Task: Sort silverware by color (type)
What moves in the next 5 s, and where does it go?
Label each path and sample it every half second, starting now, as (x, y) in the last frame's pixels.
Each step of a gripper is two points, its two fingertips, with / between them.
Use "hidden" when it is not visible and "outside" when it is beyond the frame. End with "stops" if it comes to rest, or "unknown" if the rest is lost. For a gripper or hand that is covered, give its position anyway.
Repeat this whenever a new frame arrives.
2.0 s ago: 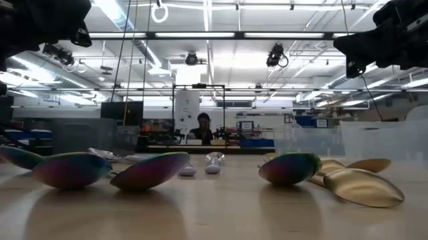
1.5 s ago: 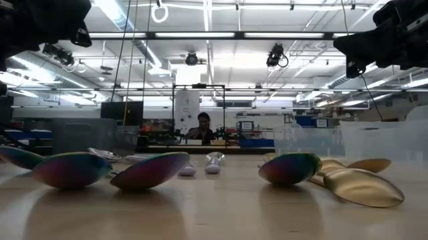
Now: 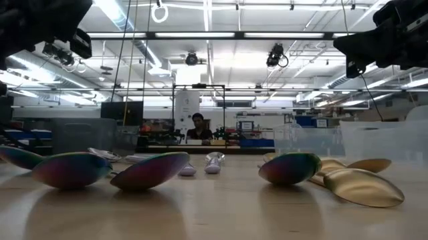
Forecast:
small gold spoon: (309, 167) (309, 167) (309, 167) (309, 167) (309, 167) (309, 167) (309, 167) (309, 167) (309, 167) (311, 166) (317, 161)
gold spoon: (344, 166) (344, 166) (344, 166) (344, 166) (344, 166) (344, 166) (344, 166) (344, 166) (344, 166) (347, 166) (359, 166)
robot's left gripper: (91, 3)/outside (95, 6)/(91, 1) (102, 3)/outside (110, 12)/(108, 8) (124, 26)/(122, 21) (130, 27)/(130, 22) (131, 32)/(129, 18) (130, 30)/(129, 16) (131, 31)/(131, 19) stops
robot's right gripper: (334, 44)/(331, 46) (334, 44)/(331, 46) (333, 37)/(330, 39) outside outside (289, 10)/(289, 13) (266, 44)/(266, 45) (282, 87)/(282, 88) (311, 140)/(317, 141) (310, 161)/(316, 159) (313, 166)/(315, 166)

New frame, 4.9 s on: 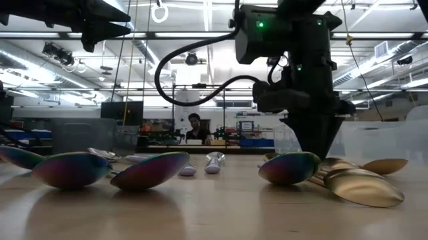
small gold spoon: (320, 165) (308, 143) (289, 81) (313, 94) (321, 107) (315, 114) (309, 124) (308, 138) (308, 151) stops
gold spoon: (356, 166) (370, 166) stops
robot's right gripper: (313, 166)/(317, 165) (299, 143)/(300, 143) (295, 84)/(295, 84) (317, 95)/(316, 94) (325, 106)/(325, 105) (321, 113)/(321, 113) (313, 126)/(312, 126) (314, 138)/(312, 137) (315, 138)/(309, 135) (293, 107)/(290, 104) (263, 69)/(266, 71)

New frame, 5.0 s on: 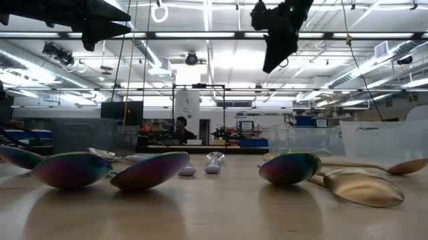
gold spoon: (370, 166) (370, 166) (370, 166) (370, 166) (370, 166) (370, 166) (365, 164) (354, 160) (330, 120) (304, 78) (279, 35)
robot's right gripper: (264, 70)/(266, 72) (250, 46)/(257, 52) (237, 70)/(246, 76) (301, 122)/(310, 121) (348, 139)/(354, 135) (355, 161)/(361, 158) (359, 171)/(362, 170) (342, 161)/(342, 161) (319, 127)/(319, 127) (295, 79)/(296, 80) (276, 36)/(276, 36)

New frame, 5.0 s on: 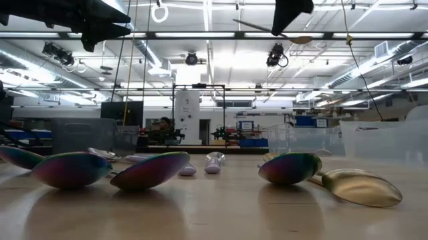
gold spoon: (278, 33) (286, 42) (298, 63) (310, 85) (316, 109) (305, 124) (314, 136) (316, 149) stops
robot's right gripper: (275, 35)/(275, 35) (286, 44)/(286, 44) (298, 59)/(298, 59) (309, 89)/(308, 89) (319, 110)/(319, 110) (307, 124)/(306, 124) (317, 136)/(316, 136) (314, 138)/(308, 137) (308, 125)/(305, 121) (293, 98)/(291, 94) (256, 74)/(259, 72)

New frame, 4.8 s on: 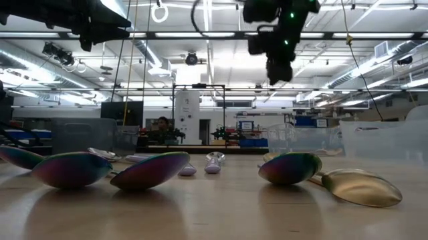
large gold spoon: (345, 183) (345, 183) (345, 183) (345, 183) (348, 184) (361, 184) (364, 185) (378, 181) (377, 156) (372, 125) (367, 94)
gold spoon: (296, 172) (296, 172) (296, 172) (296, 172) (296, 172) (296, 172) (296, 172) (296, 172) (294, 172) (290, 172) (287, 173)
robot's right gripper: (270, 83)/(271, 79) (245, 69)/(249, 70) (226, 66)/(231, 69) (240, 106)/(252, 110) (283, 125)/(298, 128) (320, 170)/(336, 170) (334, 170)/(350, 171) (353, 189)/(366, 185) (376, 185)/(379, 184) (383, 174)/(383, 174) (348, 107)/(348, 107)

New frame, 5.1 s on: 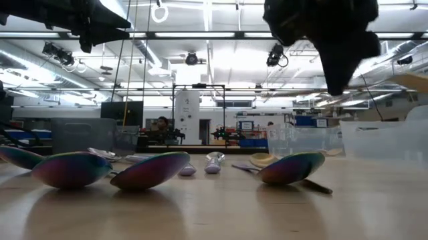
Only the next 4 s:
large gold spoon: (366, 87) (323, 45) (295, 36) (284, 48) (294, 60) (293, 65) (298, 76) (307, 87) (308, 109)
robot's left gripper: (130, 36)/(131, 26) (130, 36)/(131, 26) (130, 36)/(131, 26) (129, 42)/(130, 33) (131, 24)/(132, 16) (130, 29)/(132, 20) stops
robot's right gripper: (338, 93)/(338, 93) (309, 45)/(309, 45) (285, 36)/(285, 36) (272, 50)/(273, 50) (288, 61)/(288, 61) (292, 66)/(292, 66) (300, 79)/(300, 79) (306, 87)/(306, 87) (317, 112)/(317, 112)

